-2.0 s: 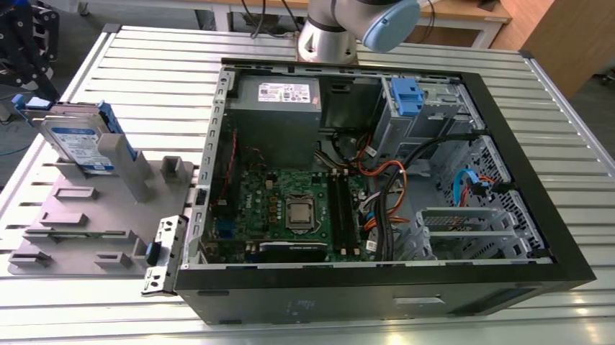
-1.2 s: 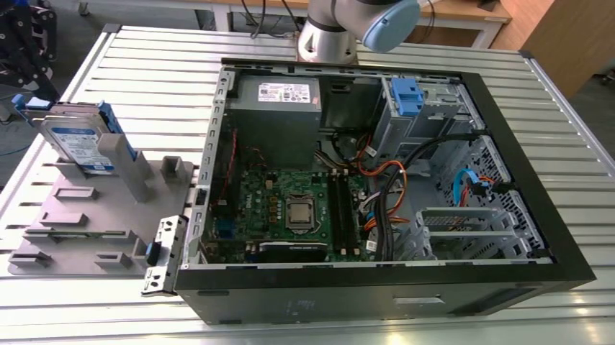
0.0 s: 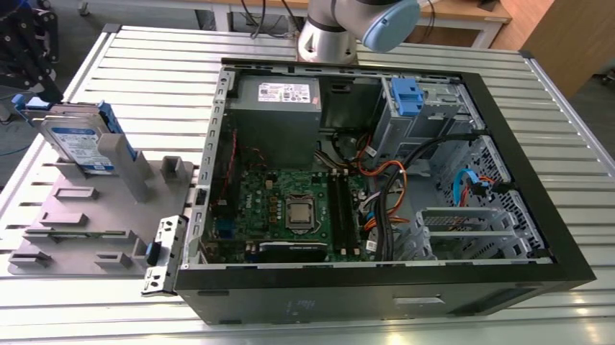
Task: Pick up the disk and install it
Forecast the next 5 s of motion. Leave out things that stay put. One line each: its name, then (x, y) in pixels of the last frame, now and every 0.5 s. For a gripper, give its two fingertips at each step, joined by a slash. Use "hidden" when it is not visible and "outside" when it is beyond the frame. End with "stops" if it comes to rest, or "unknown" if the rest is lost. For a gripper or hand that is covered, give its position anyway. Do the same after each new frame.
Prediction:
gripper: (57, 100)/(57, 100) (59, 100)/(59, 101) (61, 101)/(61, 101) (62, 102)/(61, 102) (62, 103)/(62, 103) (62, 103)/(62, 103) (63, 103)/(62, 103) (63, 102)/(62, 104) (67, 98)/(58, 109) (71, 92)/(52, 114) (72, 90)/(51, 115)

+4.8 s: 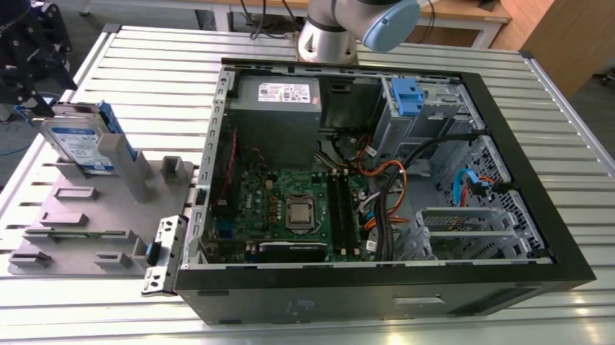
gripper: (71, 90)/(50, 115) (73, 91)/(52, 116) (75, 95)/(55, 120) (76, 99)/(58, 124) (78, 103)/(60, 128) (80, 107)/(63, 132) (80, 108)/(64, 133) (81, 107)/(65, 132) stops

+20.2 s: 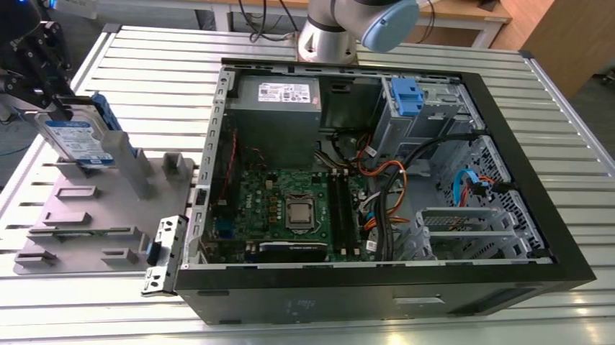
hard disk in blue caddy: (76, 129) (75, 128) (74, 126) (74, 125) (73, 123) (70, 120) (66, 114) (62, 106) (57, 98) (53, 89) (49, 81)
gripper: (74, 106)/(67, 119) (71, 101)/(63, 114) (70, 100)/(62, 112) (70, 100)/(62, 112) (69, 99)/(62, 112) (67, 96)/(60, 109) (62, 88)/(54, 101) (56, 79)/(47, 92) (48, 68)/(39, 81) (41, 57)/(31, 70) (35, 48)/(25, 61)

